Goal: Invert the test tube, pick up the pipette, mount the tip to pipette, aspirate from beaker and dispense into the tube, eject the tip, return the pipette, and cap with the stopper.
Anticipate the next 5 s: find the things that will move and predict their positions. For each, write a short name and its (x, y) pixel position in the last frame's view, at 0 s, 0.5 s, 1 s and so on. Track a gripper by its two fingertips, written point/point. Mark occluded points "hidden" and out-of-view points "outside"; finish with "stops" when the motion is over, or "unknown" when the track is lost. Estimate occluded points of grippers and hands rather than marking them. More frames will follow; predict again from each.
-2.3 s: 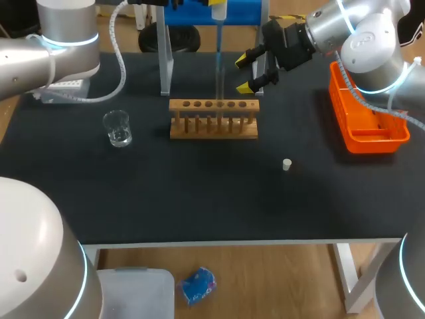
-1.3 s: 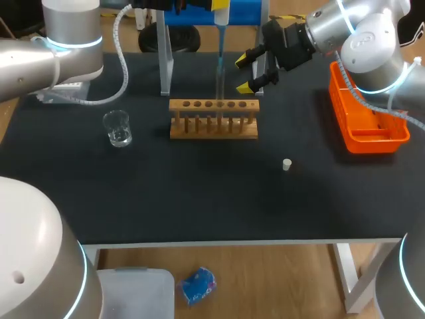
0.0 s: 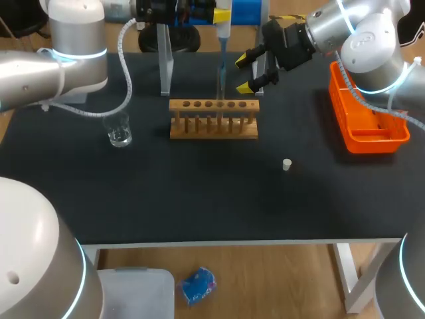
robot's right gripper: (236, 91)/(235, 68) (236, 91)/(235, 68) (236, 91)/(235, 68) (236, 91)/(235, 68) (239, 85)/(237, 63) (255, 60)/(253, 35) (263, 21)/outside (265, 4)/outside outside outside outside

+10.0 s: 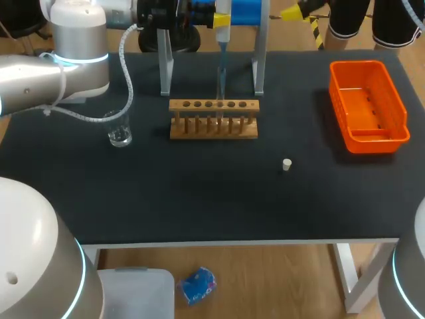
white and blue pipette: (223, 25) (223, 25) (223, 25) (223, 25) (223, 25) (223, 25) (223, 25) (222, 22) (223, 19) (224, 12) (227, 8)
robot's left gripper: (231, 11)/(230, 17) (231, 11)/(230, 17) (231, 11)/(230, 17) (231, 11)/(230, 17) (231, 11)/(230, 17) (231, 11)/(230, 17) (231, 10)/(230, 15) (230, 6)/(230, 12) (231, 2)/(231, 8) outside outside
robot's right gripper: (278, 16)/outside (280, 57)/(271, 34) (277, 65)/(269, 42) (263, 87)/(255, 61) (255, 95)/(250, 70) stops

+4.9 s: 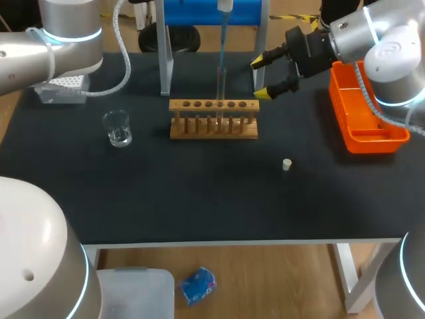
white and blue pipette: (225, 5) (233, 17) (241, 28) (250, 40) (246, 54) (243, 69) (240, 81) (240, 89) (240, 101) (242, 108) (243, 108)
robot's left gripper: outside outside outside (259, 29)/(260, 37) (258, 32)/(259, 40) (253, 50)/(254, 58) (247, 74)/(249, 83) (247, 76)/(248, 84) (246, 97)/(248, 105) (247, 101)/(249, 108) (249, 101)/(251, 109)
robot's right gripper: (253, 95)/(250, 70) (253, 95)/(250, 70) (253, 95)/(250, 70) (253, 95)/(250, 70) (253, 95)/(250, 70) (258, 101)/(251, 75) (274, 119)/(265, 92) (276, 120)/(266, 93) (274, 130)/(264, 104) (264, 139)/(255, 112) (250, 137)/(241, 110)

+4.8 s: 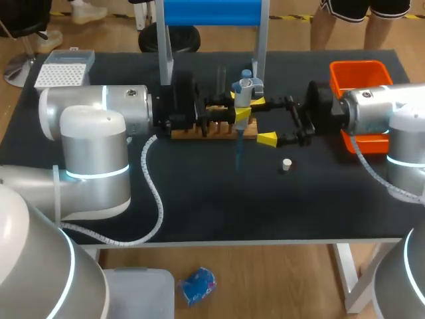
white and blue pipette: (243, 108) (244, 108) (244, 108) (243, 107) (244, 107) (245, 106) (276, 101) (310, 76) (357, 60) (392, 53) (401, 50)
robot's left gripper: (249, 101)/(251, 109) (249, 101)/(251, 109) (249, 101)/(251, 109) (249, 101)/(251, 109) (249, 101)/(251, 108) (240, 87)/(248, 111) (234, 83)/(246, 107) stops
robot's right gripper: (255, 137)/(247, 110) (244, 135)/(235, 109) (235, 129)/(228, 108) (232, 125)/(228, 112) (232, 123)/(230, 115) (234, 122)/(231, 115) (264, 116)/(262, 108) (298, 91)/(296, 83) (345, 70)/(344, 63) (382, 60)/(382, 53) (390, 57)/(390, 50)

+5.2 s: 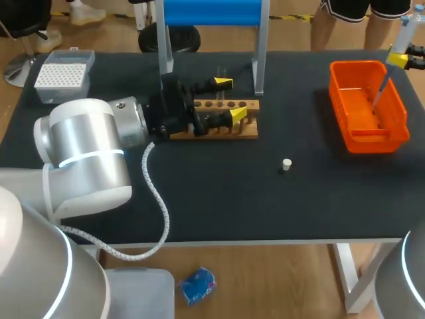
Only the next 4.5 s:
robot's left gripper: (234, 83)/(246, 108) (234, 83)/(246, 108) (230, 81)/(243, 107) (236, 46)/(252, 71) (284, 14)/(301, 37) (320, 8)/(339, 31) (331, 4)/(349, 28) outside/(374, 20) outside/(382, 21) outside/(388, 11)

